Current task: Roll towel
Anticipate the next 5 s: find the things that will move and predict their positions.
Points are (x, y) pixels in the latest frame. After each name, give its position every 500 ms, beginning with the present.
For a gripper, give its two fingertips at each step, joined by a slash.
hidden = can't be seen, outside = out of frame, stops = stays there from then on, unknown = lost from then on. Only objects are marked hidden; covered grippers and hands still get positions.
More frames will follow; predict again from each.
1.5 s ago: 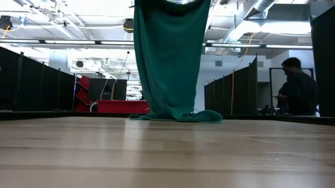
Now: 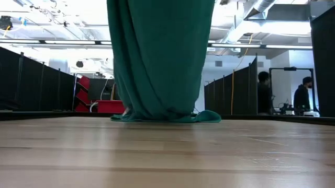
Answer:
green towel: (160, 47) (154, 50) (147, 54) (141, 57) (137, 65) (133, 73) (135, 73) (128, 76) (131, 84) (133, 94) (116, 87)

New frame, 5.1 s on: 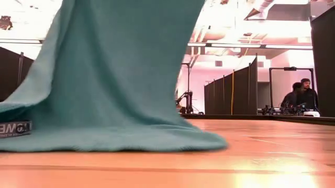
green towel: (113, 86) (107, 92) (102, 98) (98, 113) (94, 127) (94, 127) (94, 127) (93, 128) (94, 130) stops
robot's left gripper: outside outside (61, 29)/(61, 29) (57, 37)/(60, 34) (85, 59)/(85, 53) (59, 108)/(61, 102) (15, 127)/(12, 123) outside outside outside (50, 102)/(51, 104)
robot's right gripper: outside (191, 24)/(191, 24) (183, 62)/(183, 62) (180, 62)/(181, 63) (188, 50)/(186, 54) (192, 74)/(187, 77) (165, 102)/(161, 104) (173, 130)/(169, 132) (197, 142)/(191, 142) (200, 141)/(194, 141) (141, 89)/(142, 91)

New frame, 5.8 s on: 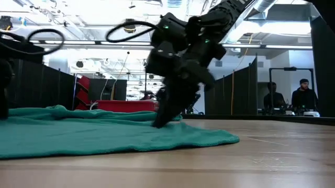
green towel: (97, 133) (108, 136) (115, 138) (116, 138) (120, 139) (132, 139) (149, 140) (162, 143) (166, 149) (168, 152) (170, 151)
robot's left gripper: outside outside (46, 97)/(48, 97) (55, 98)/(57, 96) (48, 99)/(49, 97) (45, 99)/(44, 97) (70, 92)/(69, 87) (75, 95)/(72, 92) (69, 95)/(64, 92) (71, 90)/(66, 86) (112, 69)/(111, 64)
robot's right gripper: (167, 137)/(163, 137) (184, 132)/(179, 133) (152, 102)/(152, 103) (176, 127)/(175, 127) (195, 138)/(194, 138) (257, 136)/(253, 136) (239, 80)/(235, 83) (249, 136)/(242, 138) outside (279, 101)/(268, 104) (195, 71)/(193, 71)

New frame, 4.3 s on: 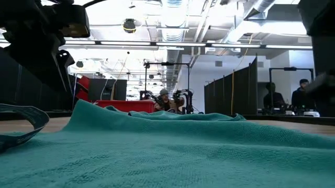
robot's left gripper: (68, 95)/(62, 92) (97, 70)/(94, 64) (116, 84)/(118, 81) (119, 103)/(120, 101) (118, 103)/(120, 101) (114, 105)/(116, 103) (111, 104)/(113, 100) (111, 103)/(113, 100) (119, 93)/(120, 88) (103, 105)/(103, 103) (96, 134)/(97, 133)
robot's right gripper: outside (202, 60)/(200, 62) (182, 102)/(180, 101) (178, 111)/(175, 109) (176, 120)/(173, 118) (171, 112)/(171, 112) (163, 86)/(163, 86) (166, 78)/(167, 78) (178, 68)/(178, 73) (224, 117)/(216, 118) (237, 130)/(229, 130)

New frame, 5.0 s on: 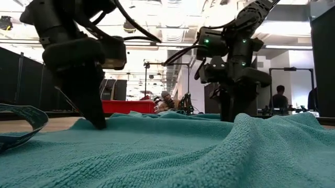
robot's left gripper: (96, 134)/(97, 133) (23, 153)/(16, 153) (61, 102)/(58, 97) (76, 100)/(75, 97) (31, 107)/(26, 105) (35, 107)/(30, 104) (35, 107)/(31, 104) (39, 105)/(35, 102) (130, 88)/(131, 87) (143, 94)/(144, 95) (141, 117)/(140, 118)
robot's right gripper: (237, 130)/(229, 130) (249, 132)/(239, 132) (235, 110)/(227, 112) (172, 88)/(173, 89) (179, 107)/(177, 105) (177, 110)/(177, 109) (159, 85)/(159, 85) (151, 76)/(152, 76) (208, 96)/(205, 99) (215, 93)/(210, 96) (214, 101)/(211, 104)

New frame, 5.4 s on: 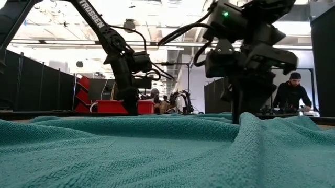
robot's left gripper: (135, 121)/(135, 122) (119, 124)/(119, 124) (110, 123)/(111, 124) (131, 104)/(130, 104) (129, 125)/(128, 125) (129, 124)/(128, 124) (127, 124)/(127, 125) (119, 89)/(118, 87) (95, 102)/(90, 97) (101, 102)/(99, 95) (99, 104)/(100, 96)
robot's right gripper: (243, 128)/(239, 129) (268, 135)/(262, 137) (267, 134)/(261, 135) (255, 87)/(249, 92) (325, 124)/(310, 129) outside outside (302, 65)/(286, 74) (203, 90)/(204, 88) (202, 90)/(202, 90) (208, 112)/(206, 110)

